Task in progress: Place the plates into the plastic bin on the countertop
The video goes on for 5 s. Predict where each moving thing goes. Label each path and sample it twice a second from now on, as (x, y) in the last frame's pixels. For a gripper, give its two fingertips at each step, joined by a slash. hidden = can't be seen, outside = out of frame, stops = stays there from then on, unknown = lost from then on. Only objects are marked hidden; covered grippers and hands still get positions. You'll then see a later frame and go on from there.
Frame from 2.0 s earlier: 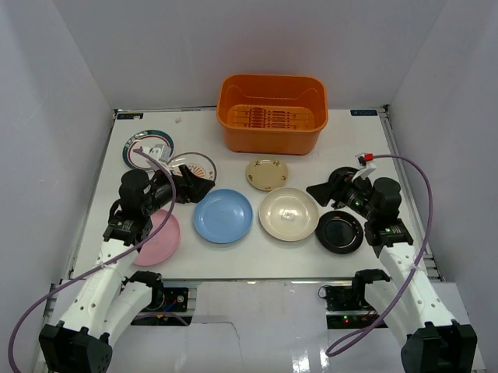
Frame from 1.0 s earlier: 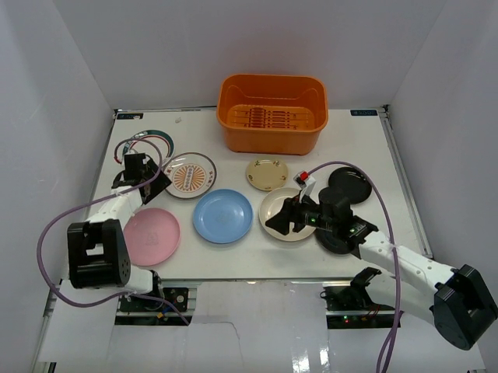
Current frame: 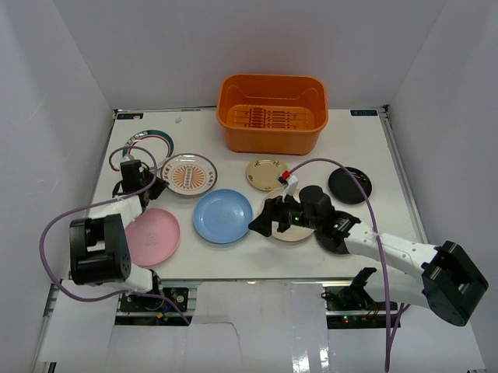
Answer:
white plate with orange sunburst: (188, 174) (200, 174) (212, 175) (235, 132) (259, 95) (267, 117) (275, 123) (279, 127) stops
white plate with green rim: (148, 150) (148, 150) (148, 150) (148, 150) (148, 150) (148, 150) (148, 150) (163, 151) (195, 160) (219, 158) (258, 103)
robot's left gripper: (166, 183)/(166, 182) (172, 177)/(172, 176) (186, 180)/(186, 179) (180, 170)/(188, 161) (157, 175)/(167, 158) (137, 185)/(145, 166) (136, 175)/(141, 165) (145, 169)/(145, 169) (172, 178)/(172, 178) (185, 188)/(191, 182) (201, 181)/(218, 181)
robot's right gripper: (248, 225)/(263, 217) (226, 191)/(242, 188) (241, 171)/(245, 172) (257, 144)/(257, 144) (285, 85)/(285, 85) (286, 113)/(292, 114) (283, 105)/(301, 108) (235, 157)/(251, 154) (221, 172)/(238, 171) (236, 162)/(236, 162) (283, 93)/(283, 93)

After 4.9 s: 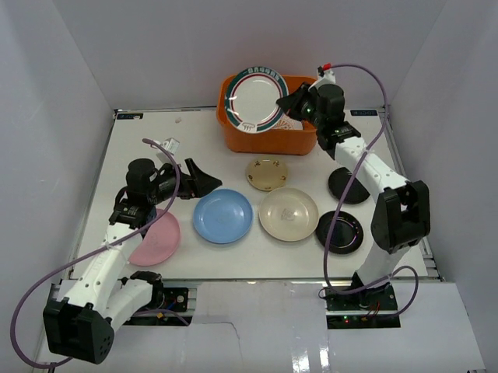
white plate with orange sunburst: (279, 127) (284, 128) (289, 128) (289, 128) (289, 128) (289, 128) (289, 128) (289, 128) (289, 128) hidden hidden
white plate with green rim: (256, 99) (262, 113) (256, 118) (255, 119) (255, 119) (255, 119) (255, 119) (255, 119) (255, 119) (252, 119) (250, 119)
large cream plate: (289, 214) (289, 214) (289, 214) (289, 214) (289, 214) (289, 214) (278, 212) (268, 129) (271, 105) (284, 116) (289, 119)
blue plate: (223, 216) (223, 216) (223, 216) (223, 216) (223, 216) (223, 203) (204, 181) (207, 181) (211, 183) (218, 153) (245, 110)
robot's left gripper: (205, 181)/(220, 181) (193, 183)/(213, 182) (187, 182)/(208, 181) (187, 199)/(208, 196) (194, 213)/(208, 211) (197, 206)/(197, 206) (173, 185)/(173, 185) (177, 186)/(177, 186) (183, 189)/(183, 189) (186, 169)/(186, 169) (218, 115)/(218, 115)
robot's right gripper: (277, 101)/(277, 101) (279, 109)/(281, 109) (275, 105)/(296, 110) (285, 165)/(290, 165) (251, 225)/(259, 220) (264, 234)/(278, 225) (261, 223)/(261, 223) (238, 146)/(238, 146) (250, 116)/(250, 116) (246, 110)/(261, 103) (304, 140)/(304, 140)

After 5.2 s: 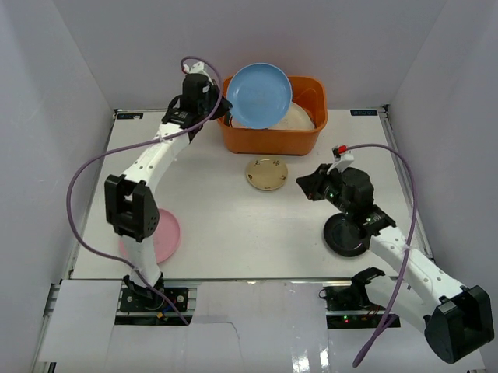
blue plate: (259, 96) (275, 108) (289, 120) stops
pink plate: (150, 236) (150, 236) (150, 236) (150, 236) (149, 236) (157, 222) (207, 160) (263, 93) (249, 110) stops
robot's left gripper: (231, 104)/(231, 104) (248, 105)/(248, 105) (237, 108)/(258, 102) (198, 113)/(223, 110) (167, 183)/(192, 184) (165, 193)/(190, 196) (181, 190)/(202, 197) (210, 205)/(228, 205) (225, 200)/(240, 195) (239, 181)/(250, 176) (247, 172)/(253, 169)
robot's right gripper: (297, 178)/(297, 178) (297, 188)/(297, 188) (294, 191)/(297, 190) (233, 221)/(245, 216) (177, 237)/(190, 232) (180, 228)/(180, 228) (258, 105)/(258, 105) (291, 102)/(291, 102) (289, 103)/(303, 106) (350, 172)/(355, 177) (365, 195)/(373, 207)

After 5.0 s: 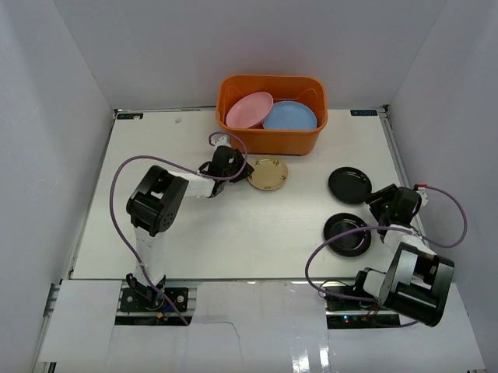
small yellow floral plate: (267, 173) (268, 173) (270, 169) (256, 83) (254, 101) (251, 109) (245, 109) stops
small black plate: (349, 185) (349, 185) (344, 180) (354, 150) (318, 128) (284, 103) (257, 111) (244, 112) stops
small black plate: (347, 235) (347, 235) (347, 235) (347, 235) (347, 235) (347, 235) (347, 235) (347, 235) (347, 235) (347, 235) (323, 161)
robot's left gripper: (246, 172)/(253, 169) (250, 171)/(250, 171) (249, 165)/(249, 165) (236, 83)/(236, 83) (235, 103)/(237, 102) (237, 113)/(254, 106) (220, 96)/(239, 91) (271, 191)/(290, 192) (315, 222)/(327, 225) (330, 228)/(330, 228) (307, 168)/(307, 168)
robot's right gripper: (367, 195)/(374, 207) (362, 191)/(371, 203) (360, 191)/(360, 191) (373, 162)/(373, 162) (339, 133)/(339, 133) (305, 90)/(305, 90) (278, 102)/(279, 102) (299, 104)/(301, 104) (325, 145)/(326, 145) (321, 160)/(323, 160) (337, 149)/(346, 148)

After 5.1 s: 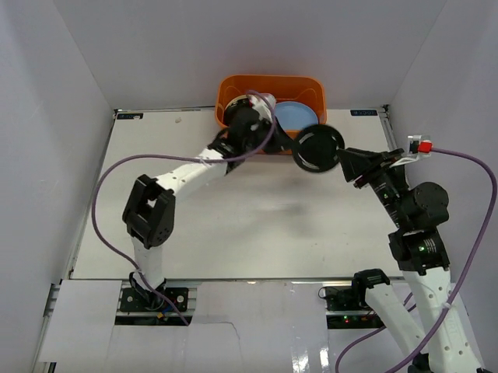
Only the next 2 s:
small black plate: (318, 148) (254, 91) (247, 103) (242, 108) (242, 108)
robot's left gripper: (296, 145)/(296, 145) (237, 95)/(237, 95) (234, 109)/(250, 99) (225, 96)/(244, 89) (188, 169)/(209, 173)
robot's right gripper: (337, 148)/(346, 147) (310, 159)/(318, 159) (304, 162)/(311, 162) (301, 160)/(316, 160) (320, 166)/(342, 165)

